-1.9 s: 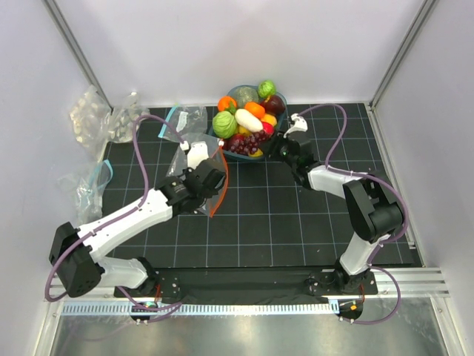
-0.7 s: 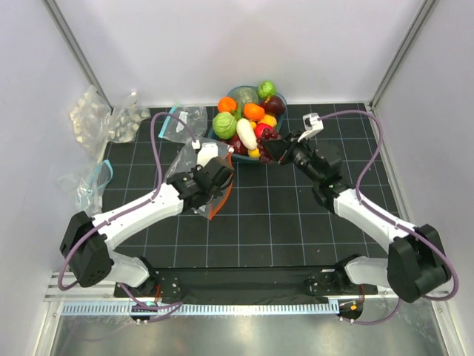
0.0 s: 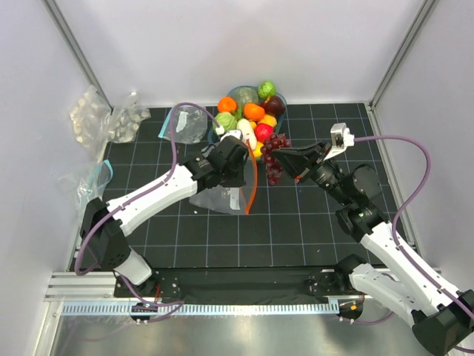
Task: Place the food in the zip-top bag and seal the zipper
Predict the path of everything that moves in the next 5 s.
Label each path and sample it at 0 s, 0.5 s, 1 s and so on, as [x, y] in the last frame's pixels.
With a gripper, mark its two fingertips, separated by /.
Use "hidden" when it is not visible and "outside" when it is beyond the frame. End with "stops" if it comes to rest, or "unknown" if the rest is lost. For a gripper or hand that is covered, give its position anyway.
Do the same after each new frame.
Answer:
clear zip-top bag with orange zipper: [229, 183] [241, 189] [250, 188] [249, 188] [248, 187] [241, 192] [225, 186] [220, 185] [219, 185] [212, 184] [199, 183]
bunch of purple grapes: [275, 156] [272, 159] [266, 161] [258, 173] [250, 185] [243, 197] [225, 190] [219, 188] [218, 188] [212, 187] [193, 191]
robot's left gripper: [242, 181]/[242, 181] [256, 184]/[256, 184] [262, 183]/[262, 183] [245, 178]/[245, 178] [240, 179]/[240, 179] [236, 178]/[236, 178] [210, 168]/[210, 168] [206, 167]/[206, 167] [206, 168]/[206, 168] [203, 168]/[203, 168] [189, 164]/[189, 164]
robot's right gripper: [273, 150]/[275, 148] [271, 153]/[273, 151] [264, 155]/[266, 153] [259, 155]/[260, 154] [237, 170]/[245, 164] [245, 160]/[260, 154] [257, 154]/[275, 153] [235, 169]/[252, 161] [220, 182]/[237, 169] [229, 174]/[240, 168] [204, 157]/[220, 151]

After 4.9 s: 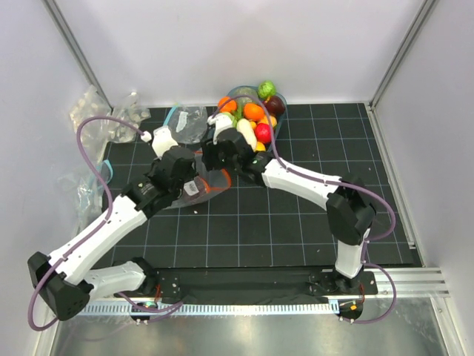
clear zip-top bag with orange zipper: [199, 182] [199, 183] [200, 180] [201, 176] [203, 178] [201, 177] [201, 177] [206, 177] [216, 177] stops
bunch of purple grapes: [193, 191] [193, 195] [192, 193] [190, 189] [192, 194] [193, 193] [193, 192] [197, 191] [204, 190] stops
white radish with green leaves: [245, 131] [245, 131] [245, 131] [245, 131] hidden hidden [237, 153] [230, 161] [231, 164] [235, 180] [235, 184]
robot's left gripper: [189, 164]/[189, 164] [200, 168]/[200, 168] [200, 164]/[200, 164] [198, 157]/[198, 157] [209, 168]/[209, 168] [205, 169]/[205, 169] [207, 169]/[207, 169] [216, 161]/[216, 161] [227, 159]/[227, 159] [224, 166]/[224, 166] [220, 170]/[220, 170]
robot's right gripper: [204, 159]/[218, 153] [222, 166]/[240, 160] [228, 140]/[250, 132] [235, 129]/[256, 124] [239, 140]/[255, 136] [246, 147]/[260, 144] [236, 169]/[249, 163] [225, 176]/[235, 167] [219, 176]/[232, 164] [218, 181]/[230, 169] [219, 180]/[236, 167]

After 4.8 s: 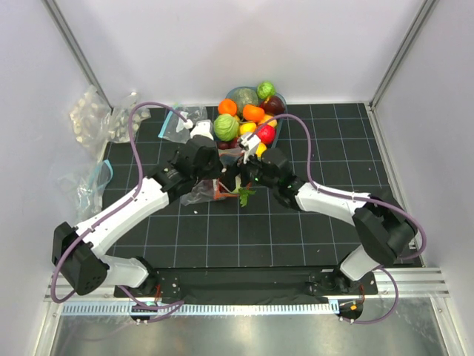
clear zip-top bag with orange zipper: [213, 179] [213, 180] [213, 181] [219, 186] [219, 183] [215, 178] [208, 174] [198, 166] [187, 170] [185, 177] [185, 177]
bunch of purple grapes: [201, 191] [208, 190] [215, 190] [214, 195] hidden hidden [204, 184] [189, 176] [181, 180] [178, 187] [178, 187]
white radish with green leaves: [236, 183] [234, 184] [231, 184] [226, 179] [221, 171] [217, 164] [213, 162] [201, 154] [195, 158] [197, 167] [197, 168]
robot's left gripper: [222, 165]/[222, 165] [218, 176]/[218, 176] [218, 177]/[218, 177] [224, 181]/[224, 181] [219, 181]/[219, 181] [218, 178]/[218, 178] [207, 159]/[207, 159] [189, 129]/[189, 129] [180, 148]/[180, 148] [193, 158]/[193, 158] [193, 159]/[193, 159]
robot's right gripper: [217, 178]/[231, 165] [227, 193]/[244, 181] [230, 198]/[245, 189] [229, 196]/[239, 189] [219, 189]/[229, 182] [215, 177]/[233, 167] [218, 169]/[236, 160] [228, 105]/[249, 103] [215, 124]/[236, 122] [215, 123]/[230, 122] [209, 126]/[231, 122]

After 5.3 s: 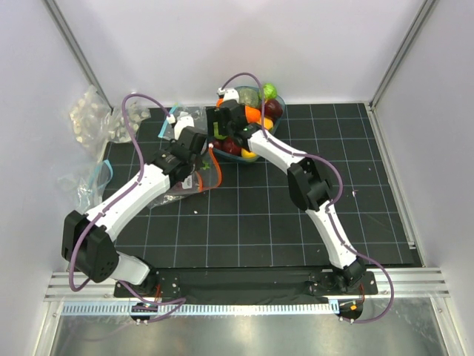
clear zip-top bag with orange zipper: [185, 177] [185, 177] [186, 177] [191, 177] [194, 180] [200, 181] [208, 182] stops
bunch of purple grapes: [178, 187] [178, 187] [178, 187] [180, 187] [182, 188] hidden hidden hidden hidden [193, 190] [193, 190]
white radish with green leaves: [197, 168] [197, 168] [198, 168] [202, 168] hidden hidden [210, 172] hidden hidden [215, 168] [211, 168]
light green cabbage: [220, 127] [236, 132] [250, 137] [249, 143] [221, 171] [206, 188] [202, 187] [197, 188] [203, 187] [216, 191] [217, 191]
dark red apple: [232, 145] [248, 150] [264, 155] [277, 158] hidden [279, 156] stops
blue basket of toy produce: [247, 125] [257, 127] [267, 129] [273, 133] stops
robot's left gripper: [193, 160]/[193, 160] [194, 160]/[194, 160] [194, 160]/[194, 160] [206, 163]/[206, 163] [208, 162]/[208, 162] [211, 164]/[211, 164] [215, 167]/[215, 167] [220, 168]/[220, 168] [221, 168]/[221, 168] [215, 165]/[215, 165] [210, 167]/[210, 167]
robot's right gripper: [211, 128]/[233, 124] [225, 129]/[229, 128] [250, 139]/[257, 138] [247, 142]/[255, 140] [223, 173]/[229, 169] [207, 190]/[212, 184] [204, 188]/[209, 182] [199, 187]/[203, 182] [205, 186]/[214, 177] [210, 184]/[225, 172] [223, 179]/[240, 171]

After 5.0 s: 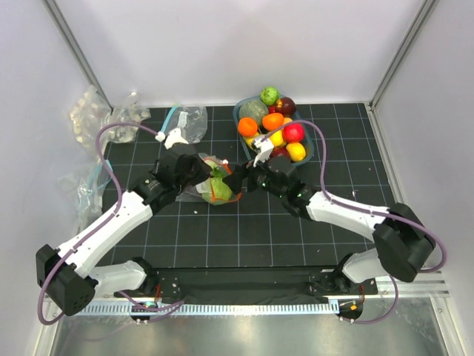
clear zip-top bag with orange zipper: [210, 180] [209, 182] [210, 181] [209, 180] [221, 179] [226, 185] [232, 188] [231, 189] [207, 195] stops
bunch of purple grapes: [193, 190] [193, 190] [193, 190] [193, 190] [208, 195] [217, 203] [233, 205] [238, 207] [209, 209] stops
white radish with green leaves: [211, 168] [213, 167] [217, 167] [215, 166] [225, 165] [228, 172] [230, 177] [226, 175] [202, 175] [213, 177] [207, 174]
light green cabbage: [217, 191] [217, 193] [218, 193] [218, 192] [228, 189] [225, 189] [226, 191] [223, 196] [194, 202] stops
dark red apple: [279, 156] hidden hidden [279, 156] [279, 156] [282, 156] [287, 155] [289, 154] [289, 154] [289, 154] hidden
robot's left gripper: [210, 167]/[210, 167] [208, 169]/[208, 169] [213, 172]/[213, 172] [210, 170]/[210, 170] [211, 169]/[211, 169] [221, 171]/[221, 171] [213, 171]/[213, 171] [204, 170]/[204, 170] stops
robot's right gripper: [224, 179]/[240, 171] [238, 165]/[259, 160] [241, 184]/[259, 180] [234, 194]/[249, 192] [241, 191]/[241, 190] [267, 170]/[267, 170] [262, 178]/[262, 178] [248, 184]/[248, 184] [240, 187]/[250, 184] [262, 171]/[277, 169] [274, 145]/[301, 145]

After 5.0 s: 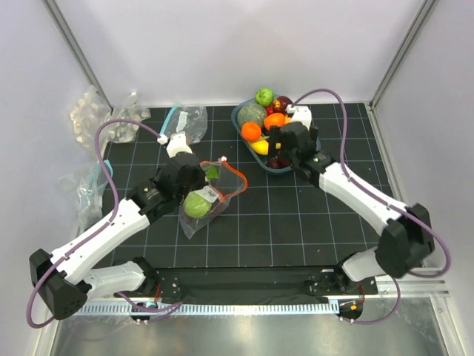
dark red apple: hidden hidden hidden [267, 145] [224, 174] [221, 192] [222, 194] stops
robot's right gripper: [274, 146]/[301, 147] [274, 157]/[298, 155] [279, 156]/[297, 156] [264, 146]/[283, 147] [220, 181]/[234, 170] [215, 188]/[233, 173] [242, 162]/[260, 156] [263, 156]/[286, 156] [266, 156]/[289, 157] [266, 163]/[286, 164] [266, 165]/[278, 166]

